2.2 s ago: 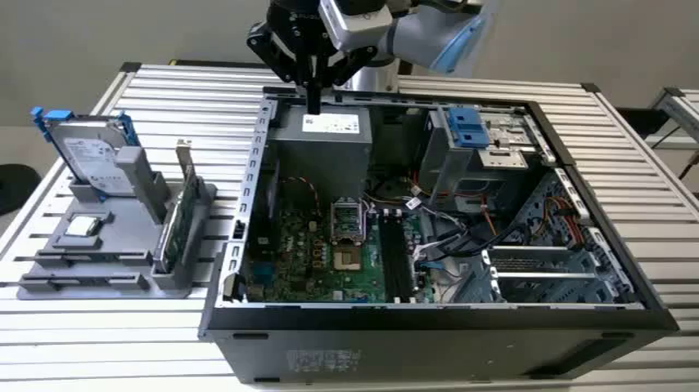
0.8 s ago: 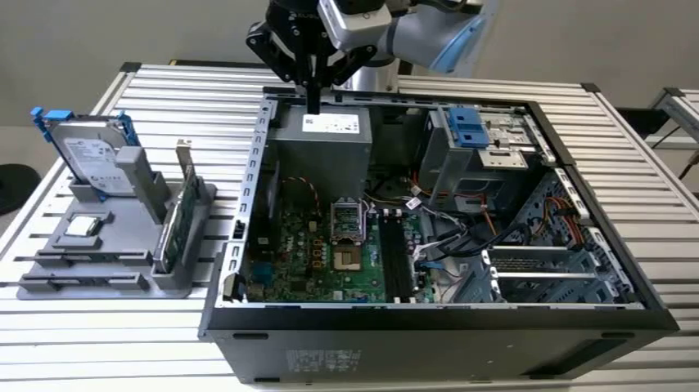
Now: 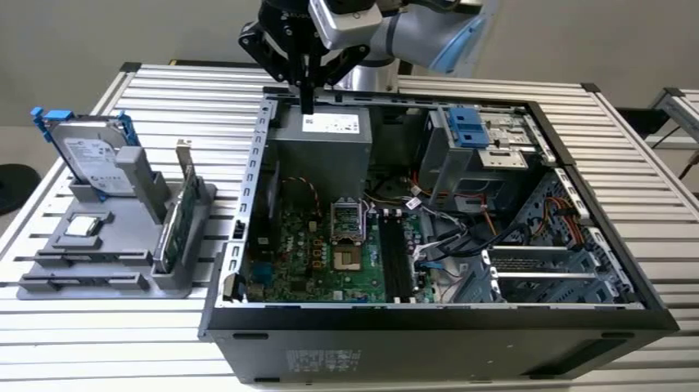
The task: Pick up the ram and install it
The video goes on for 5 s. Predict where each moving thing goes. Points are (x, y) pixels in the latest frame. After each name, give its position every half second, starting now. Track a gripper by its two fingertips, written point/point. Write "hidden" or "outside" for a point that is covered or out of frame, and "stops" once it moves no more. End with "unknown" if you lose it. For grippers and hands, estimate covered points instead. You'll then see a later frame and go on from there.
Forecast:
gripper: (308, 108)/(308, 108) (305, 108)/(305, 108) (302, 108)/(302, 108) (299, 108)/(299, 108) (297, 108)/(297, 108) (293, 108)/(293, 108) (289, 108)/(289, 108) (286, 108)/(286, 108) (283, 108)/(283, 108) (279, 108)/(279, 108) (274, 108)/(274, 108)

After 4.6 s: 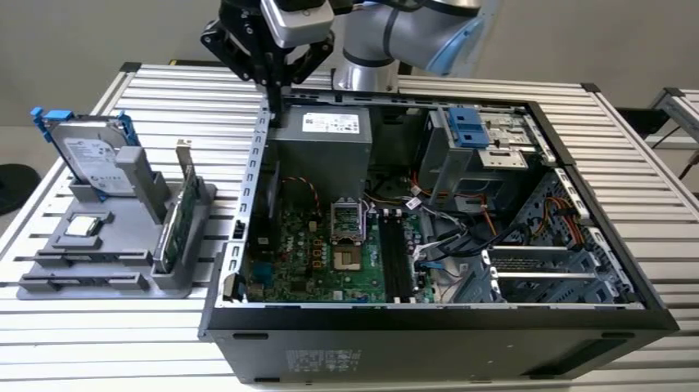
gripper: (278, 108)/(278, 108) (274, 108)/(274, 108) (270, 107)/(270, 107) (266, 107)/(266, 107) (262, 107)/(262, 107) (259, 107)/(259, 107) (256, 107)/(256, 107) (254, 107)/(254, 107) (251, 107)/(251, 107) (245, 107)/(245, 107) (240, 107)/(240, 107)

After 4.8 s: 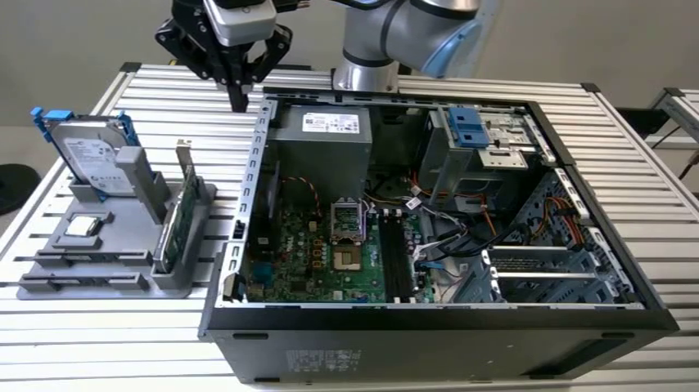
gripper: (242, 107)/(242, 107) (237, 107)/(237, 107) (232, 106)/(232, 106) (227, 106)/(227, 106) (222, 106)/(222, 106) (214, 106)/(214, 106) (206, 106)/(206, 106) (200, 106)/(200, 106) (194, 105)/(194, 105) (187, 105)/(187, 105) (180, 105)/(180, 105)

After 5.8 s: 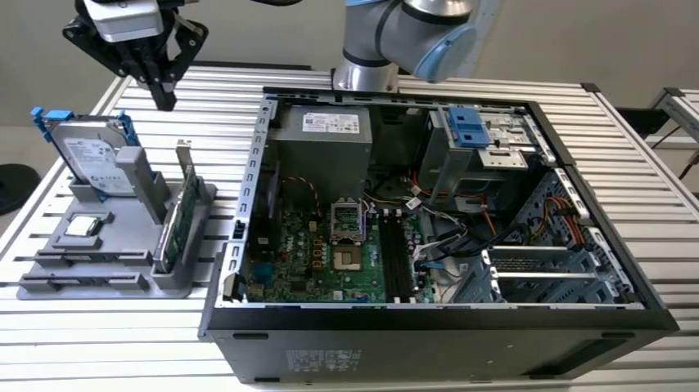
gripper: (169, 105)/(169, 105) (162, 105)/(162, 105) (154, 105)/(154, 105) (147, 104)/(147, 104) (139, 104)/(139, 104) (132, 104)/(132, 104) (125, 104)/(125, 104) (117, 104)/(117, 104) (110, 103)/(110, 103) (102, 103)/(102, 103) (95, 103)/(95, 103)

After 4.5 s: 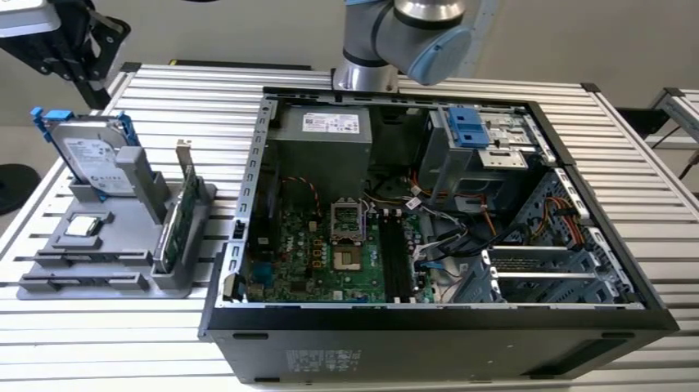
gripper: (102, 103)/(102, 103) (95, 103)/(95, 103) (87, 103)/(87, 103) (80, 103)/(80, 103) (72, 103)/(72, 103) (66, 102)/(66, 102) (61, 102)/(61, 102) (58, 102)/(58, 102) (57, 102)/(57, 102) (56, 104)/(56, 104) (54, 107)/(54, 107)

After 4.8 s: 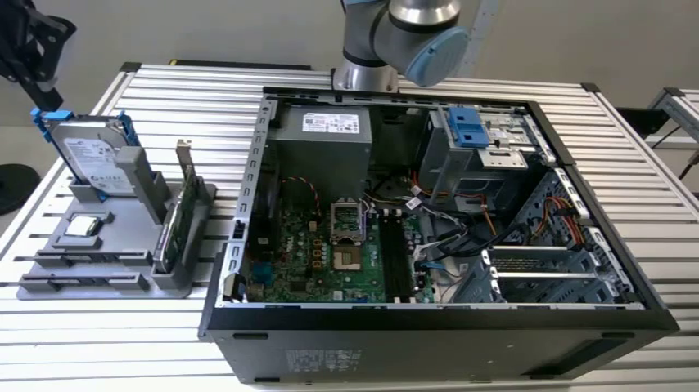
gripper: (55, 105)/(55, 105) (52, 109)/(52, 109) (49, 113)/(49, 113) (45, 117)/(45, 117) (42, 122)/(42, 122) (38, 127)/(38, 127) (33, 132)/(33, 132) (29, 138)/(29, 138) (25, 144)/(25, 144) (20, 149)/(20, 149) (16, 155)/(16, 155)

